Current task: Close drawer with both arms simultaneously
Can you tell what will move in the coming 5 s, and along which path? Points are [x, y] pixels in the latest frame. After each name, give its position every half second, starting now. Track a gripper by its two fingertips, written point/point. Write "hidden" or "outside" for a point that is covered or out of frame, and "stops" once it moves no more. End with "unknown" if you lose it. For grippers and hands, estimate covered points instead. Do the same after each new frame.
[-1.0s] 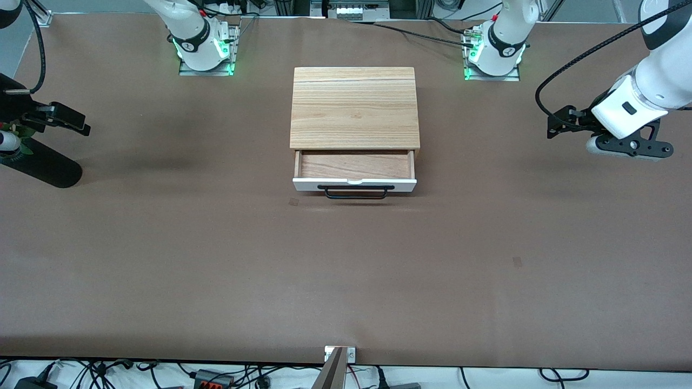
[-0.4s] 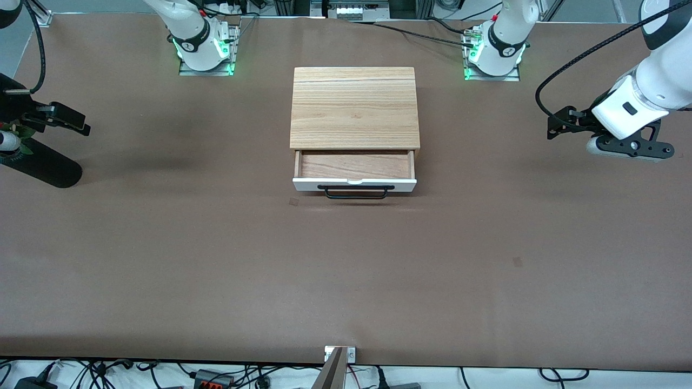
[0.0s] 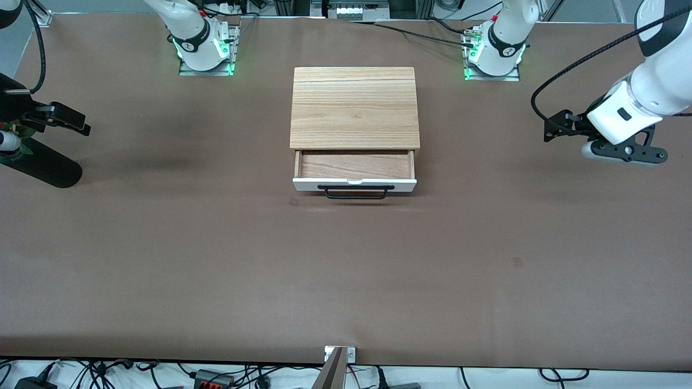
white-fronted wooden drawer: [355, 155] [355, 155] [355, 155] [355, 155] [355, 155] [355, 155] [355, 154] [355, 150] [355, 145] [355, 136] [355, 130]
robot's left gripper: [545, 139]/[585, 145] [523, 158]/[562, 166] [472, 181]/[505, 189] [428, 202]/[457, 210] [415, 202]/[443, 208] [406, 195]/[433, 202] [403, 188]/[430, 196] [401, 182]/[428, 190] [394, 175]/[420, 184] [396, 170]/[422, 179] [401, 160]/[427, 169]
robot's right gripper: [46, 129]/[87, 132] [65, 136]/[105, 137] [133, 174]/[169, 170] [217, 217]/[246, 212] [276, 224]/[304, 217] [290, 214]/[318, 206] [291, 206]/[318, 198] [292, 193]/[319, 185] [291, 189]/[318, 181] [292, 178]/[319, 169] [295, 166]/[322, 159]

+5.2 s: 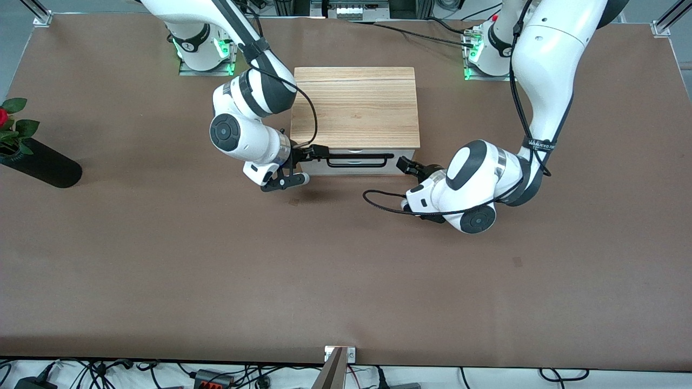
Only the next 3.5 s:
robot's left gripper: [401, 159]/[427, 168] [401, 165]/[427, 175] [430, 187]/[459, 196] [478, 181]/[511, 191] [519, 170]/[558, 178] [555, 148]/[599, 152] [540, 139]/[584, 143] [534, 118]/[576, 121]
robot's right gripper: [295, 166]/[322, 159] [295, 165]/[321, 159] [259, 176]/[290, 167] [161, 153]/[200, 147] [75, 124]/[119, 120] [59, 132]/[101, 128] [66, 128]/[106, 127] [51, 133]/[92, 134]

